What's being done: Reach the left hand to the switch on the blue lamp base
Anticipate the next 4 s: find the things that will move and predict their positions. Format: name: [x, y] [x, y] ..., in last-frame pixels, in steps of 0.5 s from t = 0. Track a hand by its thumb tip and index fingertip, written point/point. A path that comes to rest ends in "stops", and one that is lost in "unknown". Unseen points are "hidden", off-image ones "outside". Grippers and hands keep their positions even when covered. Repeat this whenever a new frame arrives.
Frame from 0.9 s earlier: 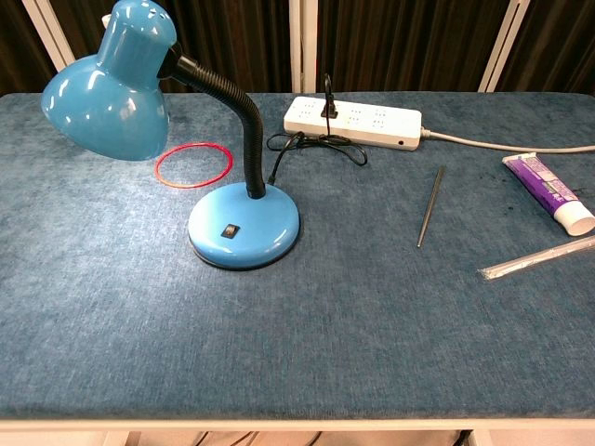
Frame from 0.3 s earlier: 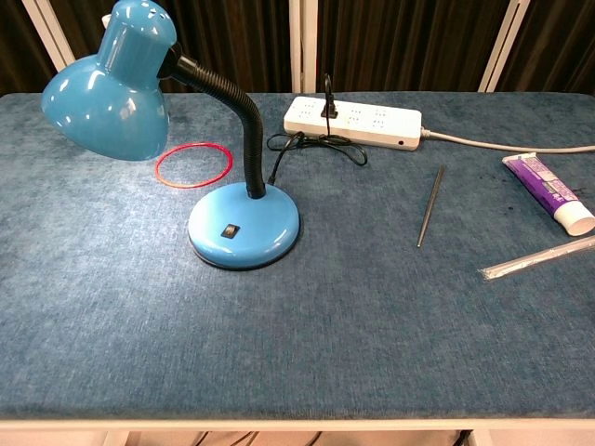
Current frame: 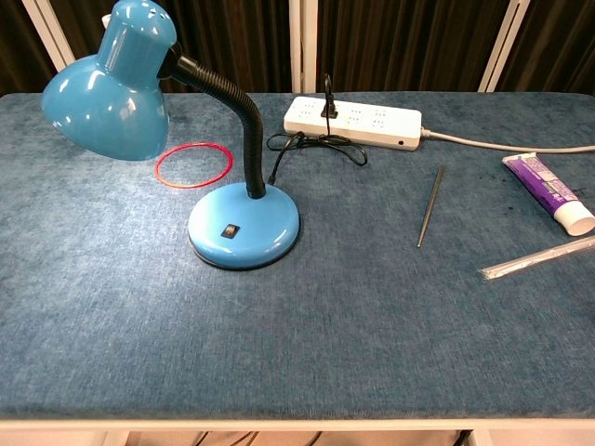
left robot hand: outside [96, 283]/[144, 219] [128, 278]/[175, 217] [158, 276]/[205, 221] [178, 278]/[225, 223] [184, 277]/[232, 228] [186, 278]/[234, 230] [180, 273]/[224, 223] [25, 223]/[70, 170]

